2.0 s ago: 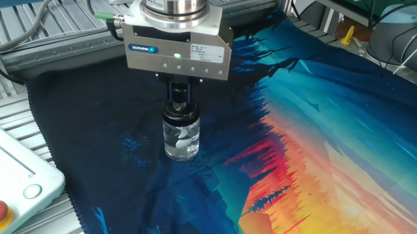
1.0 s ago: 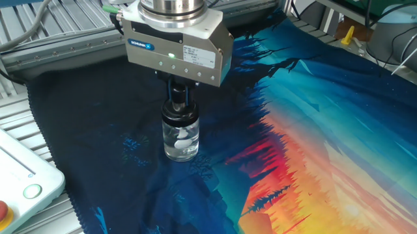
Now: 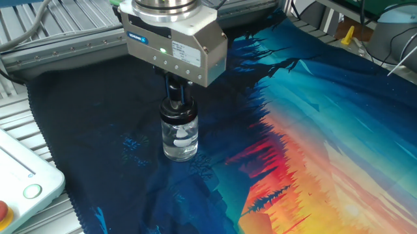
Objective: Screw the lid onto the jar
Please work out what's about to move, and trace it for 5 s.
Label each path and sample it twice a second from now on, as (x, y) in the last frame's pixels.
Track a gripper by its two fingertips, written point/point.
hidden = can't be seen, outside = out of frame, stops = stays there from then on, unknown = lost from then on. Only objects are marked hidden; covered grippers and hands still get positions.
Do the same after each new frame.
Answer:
clear glass jar: (180, 135) (177, 136) (178, 138) (177, 138) (175, 138) (176, 140) (177, 141) (182, 144) stops
black lid with knob: (178, 107) (176, 109) (177, 111) (175, 111) (174, 111) (175, 113) (177, 114) (181, 116) stops
parallel robot gripper: (169, 96)/(182, 103) (166, 97)/(178, 105) (166, 99)/(177, 108) (164, 98)/(176, 107) (164, 98)/(174, 108) (166, 100)/(177, 110) (169, 101)/(180, 111) (174, 104)/(185, 113) (169, 99)/(187, 111) (171, 98)/(191, 110) (174, 97)/(196, 109)

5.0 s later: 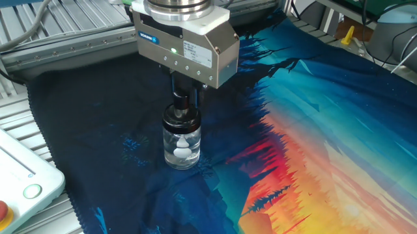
clear glass jar: (182, 143) (182, 143) (182, 146) (179, 145) (177, 146) (176, 145) (175, 145) (175, 145) (174, 145) (171, 146) (171, 146)
black lid with knob: (182, 116) (182, 116) (182, 119) (178, 118) (177, 118) (175, 118) (175, 118) (175, 118) (174, 117) (170, 118) (169, 118)
parallel robot gripper: (174, 97)/(196, 109) (173, 96)/(197, 108) (174, 99)/(197, 111) (170, 99)/(185, 106) (167, 99)/(184, 105) (165, 101)/(184, 106) (165, 105)/(191, 109) (164, 106)/(192, 110) (159, 105)/(183, 108) (157, 106)/(176, 110) (156, 105)/(175, 110)

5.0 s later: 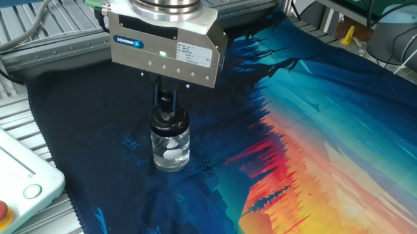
black lid with knob: (169, 118) (168, 117) (166, 114) (165, 114) (163, 114) (161, 114) (162, 116) (162, 117) stops
parallel robot gripper: (156, 105)/(175, 110) (156, 103)/(173, 110) (153, 100)/(168, 108) (152, 98)/(164, 108) (148, 98)/(159, 109) (145, 98)/(156, 108) (147, 99)/(160, 109) (147, 99)/(168, 111) (151, 100)/(175, 110) (155, 101)/(174, 109) (154, 100)/(174, 107)

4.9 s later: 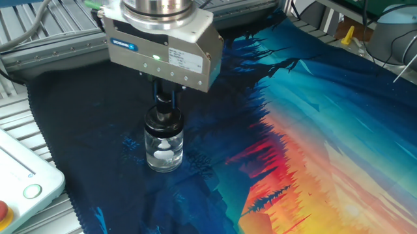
parallel robot gripper: (155, 101)/(173, 107) (148, 98)/(177, 105) (143, 99)/(183, 107) (146, 102)/(176, 107) (146, 100)/(174, 105) (143, 101)/(172, 106) (141, 101)/(170, 107) (140, 101)/(168, 108) (140, 103)/(168, 109) (147, 109)/(176, 114) (148, 108)/(167, 111)

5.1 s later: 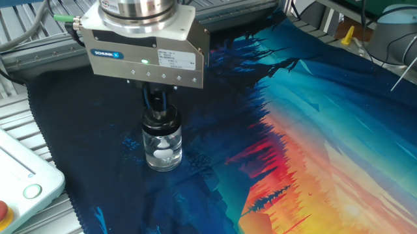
parallel robot gripper: (148, 107)/(165, 110) (148, 107)/(165, 109) (148, 107)/(175, 108) (147, 105)/(177, 107) (145, 104)/(174, 106) (148, 105)/(167, 108) (148, 105)/(167, 109) (148, 105)/(166, 109) (147, 104)/(164, 110) (146, 104)/(161, 112) (146, 105)/(158, 115)

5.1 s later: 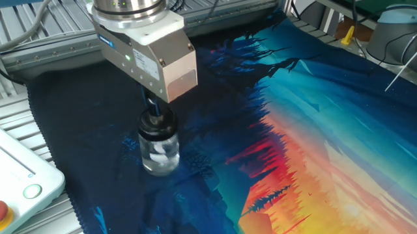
clear glass jar: (159, 149) (164, 158) (165, 161) (163, 159) (164, 160) (166, 162) stops
black lid with knob: (157, 120) (162, 129) (163, 131) (161, 130) (162, 131) (165, 134) stops
parallel robot gripper: (146, 105)/(158, 115) (150, 112)/(160, 124) (153, 113)/(161, 126) (150, 112)/(157, 125) (148, 112)/(159, 126) (145, 111)/(164, 129) (139, 109)/(167, 129) (138, 119)/(169, 132) (137, 131)/(171, 136) (138, 134)/(173, 136) (147, 133)/(180, 131)

